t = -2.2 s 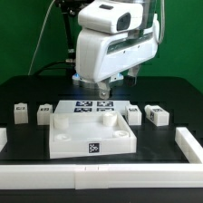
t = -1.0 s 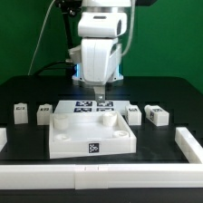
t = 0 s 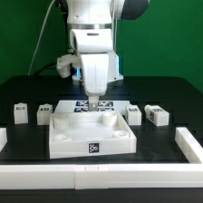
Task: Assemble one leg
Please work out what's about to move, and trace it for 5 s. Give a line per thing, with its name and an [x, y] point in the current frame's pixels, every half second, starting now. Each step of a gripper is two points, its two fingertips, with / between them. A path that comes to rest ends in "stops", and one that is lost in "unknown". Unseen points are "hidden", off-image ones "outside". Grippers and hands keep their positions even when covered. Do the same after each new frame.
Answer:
white square tabletop: [90, 134] [90, 134] [90, 134] [91, 135] [92, 137] [99, 140] [120, 145] [138, 150] [140, 152] stops
gripper: [93, 112]/[87, 103] [82, 120]/[77, 109] [80, 127]/[75, 115] [78, 123]/[77, 117] [77, 121]/[77, 120] [87, 121]/[87, 120] [113, 125]/[112, 124] [123, 131]/[123, 129] [124, 134]/[122, 127] [124, 137]/[121, 124] [126, 120]/[128, 109]

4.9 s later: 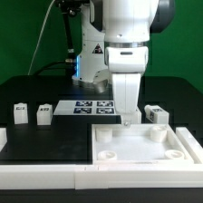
white table leg with tags: [157, 115] [157, 115] [157, 115] [157, 115] [157, 115] [157, 115] [157, 115] [157, 115] [158, 115] [159, 112] [160, 104]
gripper: [126, 124]/[126, 113] [124, 116]/[132, 107] [127, 113]/[151, 107] [147, 111]/[173, 107] [146, 109]/[172, 104] [146, 108]/[171, 104] [147, 111]/[171, 107] [146, 115]/[170, 111] [150, 115]/[166, 112] [153, 115]/[163, 113] [155, 90]/[166, 89]

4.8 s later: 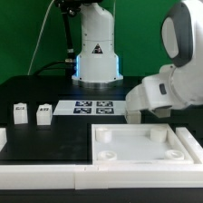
white table leg with tags: [159, 108] [162, 99] [166, 89] [171, 89] [176, 96] [176, 102] [174, 108] [175, 115] [177, 122] [178, 129] [178, 135]
gripper: [154, 103]/[164, 101] [159, 89]/[171, 88] [158, 87]/[171, 86] [164, 88]/[178, 87] [168, 93]/[182, 92] [167, 99]/[182, 97] [164, 105]/[179, 103] [165, 112]/[180, 111] [167, 121]/[182, 119] [169, 126]/[184, 125] [168, 133]/[183, 131]

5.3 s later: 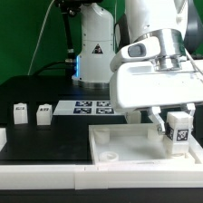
gripper: [168, 133]/[183, 131] [159, 135]/[191, 131] [159, 128]/[193, 124] [163, 128]/[196, 122] [154, 118]/[189, 115] [153, 124]/[188, 120] [159, 129]/[195, 125] [155, 131]/[192, 128] [165, 130]/[182, 129] [167, 129]/[184, 129] [172, 126]/[188, 130]

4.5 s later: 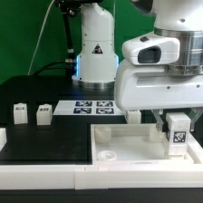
white square tabletop: [139, 152] [140, 151] [141, 149] [141, 149] [141, 149] [141, 149] [143, 147] stops
white table leg with tags: [177, 138] [177, 136] [177, 135] [177, 134] [177, 134] [177, 134] [178, 134] stops
gripper: [167, 129]/[184, 129] [172, 126]/[188, 130] [172, 125]/[192, 131] [161, 129]/[200, 131] [162, 132]/[194, 124] [167, 131]/[187, 125] [171, 128]/[188, 128] [172, 127]/[188, 131] [174, 126]/[186, 132] [163, 125]/[200, 132] [165, 128]/outside

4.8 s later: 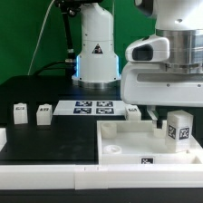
gripper: [163, 127]/outside [166, 130]/[199, 125] [172, 129]/[189, 127] [170, 126]/[187, 130] [173, 126]/[186, 132] [167, 125]/[201, 132] [164, 129]/[201, 126] [166, 130]/[194, 124] [171, 129]/[188, 126] [169, 127]/[186, 130] [171, 125]/[185, 132]

